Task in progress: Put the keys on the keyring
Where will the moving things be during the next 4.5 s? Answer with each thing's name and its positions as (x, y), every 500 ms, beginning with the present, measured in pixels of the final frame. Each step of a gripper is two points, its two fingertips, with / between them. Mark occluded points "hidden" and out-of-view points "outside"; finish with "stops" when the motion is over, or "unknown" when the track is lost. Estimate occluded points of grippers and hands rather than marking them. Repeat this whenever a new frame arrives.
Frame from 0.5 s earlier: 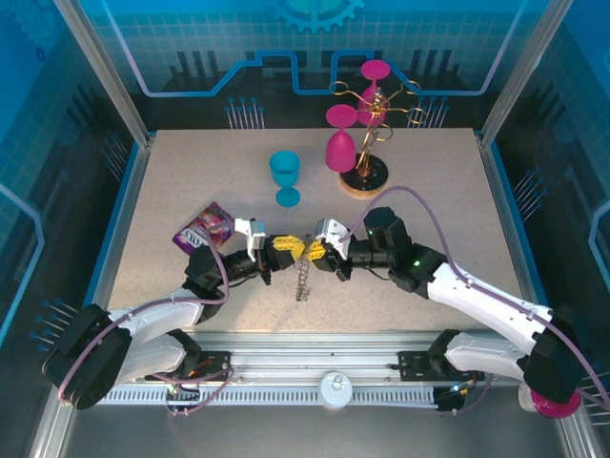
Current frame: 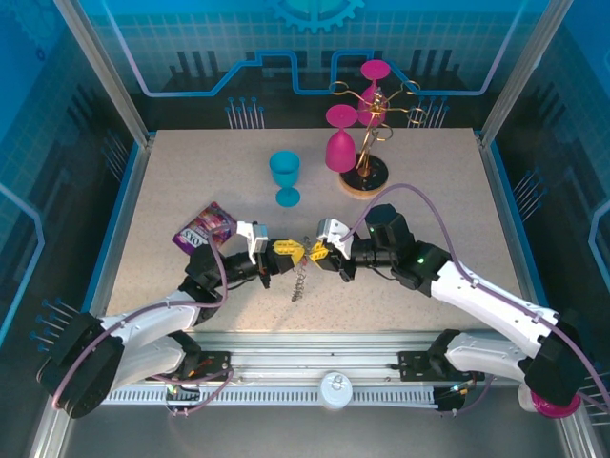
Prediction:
metal keyring disc with keys: (303, 269) (303, 272) (303, 274) (300, 272) (295, 269) (291, 266) (295, 265) (300, 265) stops
robot's left gripper: (304, 248)/(304, 249) (303, 252)/(303, 253) (303, 256)/(303, 256) (269, 224)/(286, 244) (203, 207)/(231, 211) (203, 212)/(232, 214) (204, 217)/(237, 218) (193, 220)/(230, 220) (193, 225)/(227, 224) (199, 213)/(232, 213)
robot's right gripper: (312, 256)/(312, 254) (309, 252)/(310, 252) (314, 254)/(314, 253) (308, 247)/(308, 246) (270, 232)/(270, 232) (310, 265)/(310, 264) (346, 273)/(345, 262) (380, 229)/(399, 215) (392, 226)/(411, 220) (392, 219)/(413, 213)

